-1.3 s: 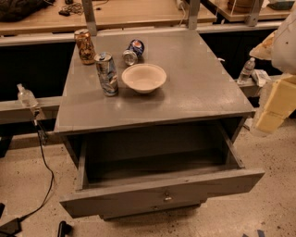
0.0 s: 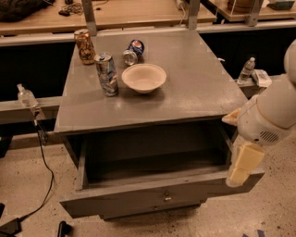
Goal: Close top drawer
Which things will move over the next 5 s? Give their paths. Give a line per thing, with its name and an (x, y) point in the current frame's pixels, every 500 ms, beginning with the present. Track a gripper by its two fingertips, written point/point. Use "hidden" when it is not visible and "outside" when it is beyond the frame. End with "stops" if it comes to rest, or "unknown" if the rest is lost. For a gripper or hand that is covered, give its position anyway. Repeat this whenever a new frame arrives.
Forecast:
gray wooden top drawer: (160, 172) (160, 172) (160, 172) (160, 172) (160, 172) (160, 172) (160, 172) (160, 171) (159, 168) (158, 164) (158, 162)
robot gripper with yellow fingers: (222, 120)/(232, 184) (215, 137)/(226, 198) (210, 147)/(223, 204) (207, 160)/(219, 202) (204, 181)/(210, 199) (201, 196)/(204, 201) (198, 200)/(201, 204) (195, 203)/(198, 208) (193, 201)/(195, 205) (191, 195)/(194, 199) (192, 184)/(194, 187)

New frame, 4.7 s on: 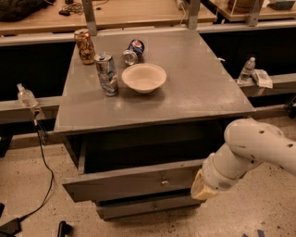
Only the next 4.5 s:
gray wooden top drawer: (158, 162) (158, 162) (158, 162) (156, 156) (155, 152) (155, 151) stops
robot gripper with yellow fingers: (191, 193)/(193, 197) (192, 183)/(194, 187) (190, 181)/(192, 185) (186, 175)/(187, 178) (180, 167)/(182, 170) (179, 164)/(181, 167) (178, 162)/(180, 165) (178, 160)/(180, 164) (181, 161)/(182, 164) (181, 158)/(183, 161)

